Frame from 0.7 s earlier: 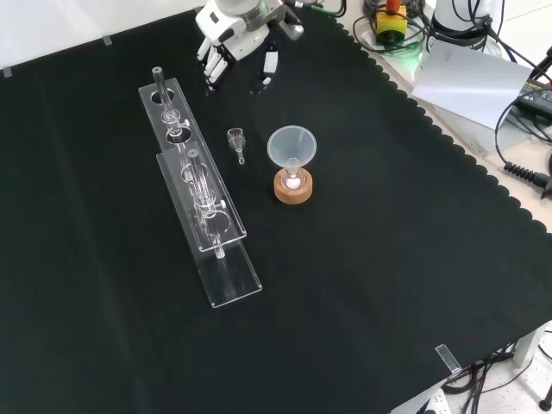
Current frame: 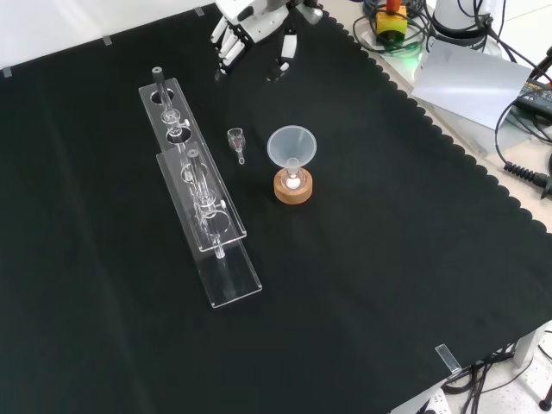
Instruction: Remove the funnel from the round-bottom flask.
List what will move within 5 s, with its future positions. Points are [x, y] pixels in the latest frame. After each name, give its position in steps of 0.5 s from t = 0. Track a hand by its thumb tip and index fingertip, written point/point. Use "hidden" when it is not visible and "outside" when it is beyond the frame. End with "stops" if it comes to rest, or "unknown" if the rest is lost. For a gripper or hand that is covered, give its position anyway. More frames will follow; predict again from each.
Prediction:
white five-fingered robot hand: [272, 78]/[218, 80] [296, 86]/[238, 90] [316, 94]/[253, 102] [330, 105]/[259, 117] [340, 118]/[266, 137] [346, 131]/[271, 156] [344, 138]/[271, 163] [342, 144]/[272, 169] [338, 146]/[270, 173] [336, 148]/[270, 176] [332, 146]/[271, 173]

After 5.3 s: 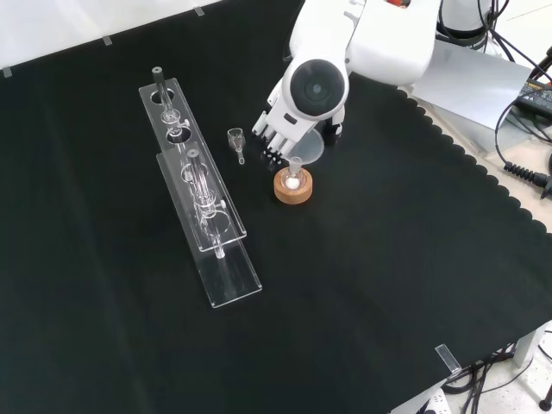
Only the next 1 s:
translucent plastic funnel: [299, 148] [295, 139] [288, 116]
white five-fingered robot hand: [329, 143]/[273, 167] [325, 136]/[267, 155] [320, 117]/[261, 134]

